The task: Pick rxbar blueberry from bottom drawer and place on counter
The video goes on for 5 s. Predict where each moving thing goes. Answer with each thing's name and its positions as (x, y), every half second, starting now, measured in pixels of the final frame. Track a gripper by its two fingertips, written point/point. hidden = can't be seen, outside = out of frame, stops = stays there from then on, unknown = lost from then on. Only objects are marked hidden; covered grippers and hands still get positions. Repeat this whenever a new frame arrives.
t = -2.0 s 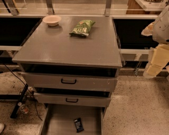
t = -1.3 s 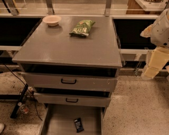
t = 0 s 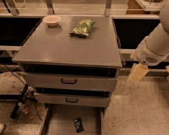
robot gripper with yellow fingers: (130, 81)/(131, 56) (129, 75)/(130, 65) (131, 73)/(131, 71) (129, 81)/(129, 79) (129, 85)/(129, 82) (129, 86)/(129, 84) (129, 88)/(129, 85) (129, 92)/(130, 81) (132, 105)/(133, 67) (131, 106)/(132, 68) (127, 108)/(130, 73)

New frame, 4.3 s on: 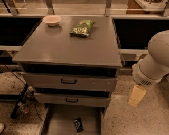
robot gripper with yellow fingers: (132, 105)/(133, 67) (128, 107)/(131, 71) (125, 109)/(128, 75) (122, 111)/(127, 78) (121, 110)/(127, 79) (122, 113)/(128, 82) (125, 117)/(131, 87) (119, 117)/(124, 88) (116, 117)/(121, 89) (115, 118)/(119, 89) (115, 121)/(120, 92)

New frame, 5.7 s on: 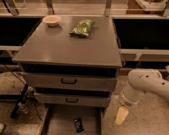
robot gripper with yellow fingers: (118, 124)/(120, 95) (117, 124)/(119, 95) (114, 124)/(117, 97) (114, 123)/(117, 96) (114, 123)/(117, 96) (113, 127)/(116, 101) (110, 132)/(112, 105) (109, 133)/(110, 108) (106, 134)/(107, 110) (103, 134)/(105, 112) (102, 134)/(104, 112)

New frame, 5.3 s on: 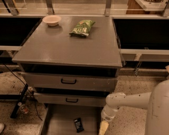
robot gripper with yellow fingers: (101, 134)/(103, 112) (100, 134)/(103, 112) (99, 134)/(102, 111) (99, 134)/(101, 112) (100, 134)/(103, 115) (101, 134)/(104, 117) (100, 134)/(102, 117) (98, 134)/(99, 118) (97, 134)/(98, 118) (96, 134)/(97, 119) (95, 134)/(95, 120)

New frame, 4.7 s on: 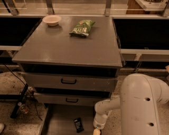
robot gripper with yellow fingers: (95, 134)/(95, 120) (94, 134)/(95, 120) (93, 134)/(93, 120) (91, 134)/(92, 119) (89, 134)/(91, 118) (87, 134)/(90, 118) (84, 134)/(88, 119) (84, 134)/(89, 119) (83, 134)/(87, 119) (81, 134)/(86, 119) (81, 134)/(86, 119)

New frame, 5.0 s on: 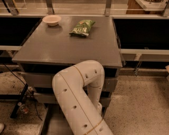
robot gripper with yellow fingers: (81, 134)/(86, 119) (80, 134)/(85, 119) (79, 134)/(84, 119) (78, 134)/(83, 119) (77, 134)/(82, 118) (77, 134)/(82, 118) (80, 134)/(86, 118) (80, 134)/(86, 119) stops

